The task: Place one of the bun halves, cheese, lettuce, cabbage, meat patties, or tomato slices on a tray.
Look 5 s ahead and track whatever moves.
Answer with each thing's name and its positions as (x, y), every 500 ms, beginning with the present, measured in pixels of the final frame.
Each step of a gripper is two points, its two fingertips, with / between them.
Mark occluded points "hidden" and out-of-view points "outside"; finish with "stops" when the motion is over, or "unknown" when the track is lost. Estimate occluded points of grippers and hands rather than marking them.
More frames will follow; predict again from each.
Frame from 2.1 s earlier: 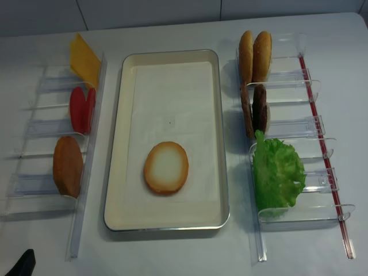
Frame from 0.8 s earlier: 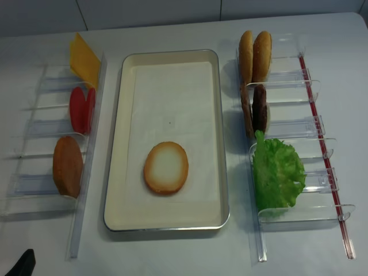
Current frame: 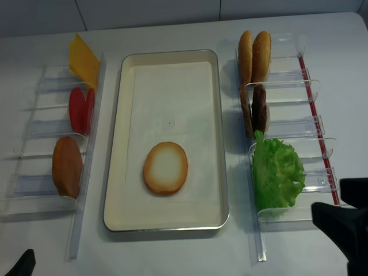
green lettuce leaf: (265, 171) (265, 171) (265, 171) (265, 171) (265, 171) (265, 171) (265, 171) (263, 165) (250, 156) (217, 152) (174, 163)
right gripper: (313, 208)/(342, 183) (289, 188)/(311, 168) (281, 175)/(301, 157) (272, 161)/(291, 144) (259, 162)/(272, 149) (258, 164)/(268, 156) (257, 166)/(264, 163) (259, 157)/(264, 156) (251, 145)/(255, 143) (220, 142)/(224, 140) (171, 149)/(176, 150)

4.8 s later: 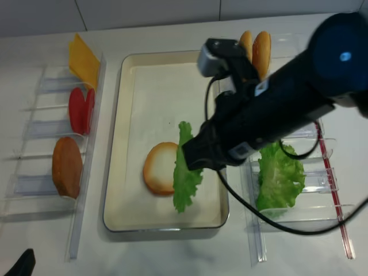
green lettuce leaf: (186, 166) (149, 156) (145, 156) (156, 163) (162, 164) (164, 164) stops
right gripper: (185, 153)/(189, 154) (143, 139)/(148, 142) (135, 137)/(140, 141) (147, 143)/(153, 146) (153, 146)/(158, 150) (156, 149)/(167, 159) (162, 149)/(177, 164) (182, 116)/(200, 128) (191, 99)/(210, 111) (250, 69)/(271, 82) (304, 74)/(323, 88)

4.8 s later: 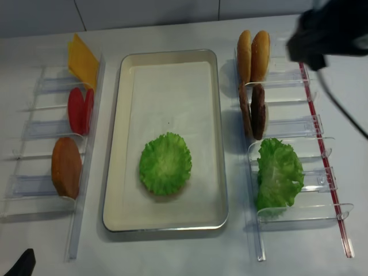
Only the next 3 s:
right gripper: (292, 49)/(314, 64) (322, 111)/(336, 123) (353, 174)/(359, 183) outside outside outside outside

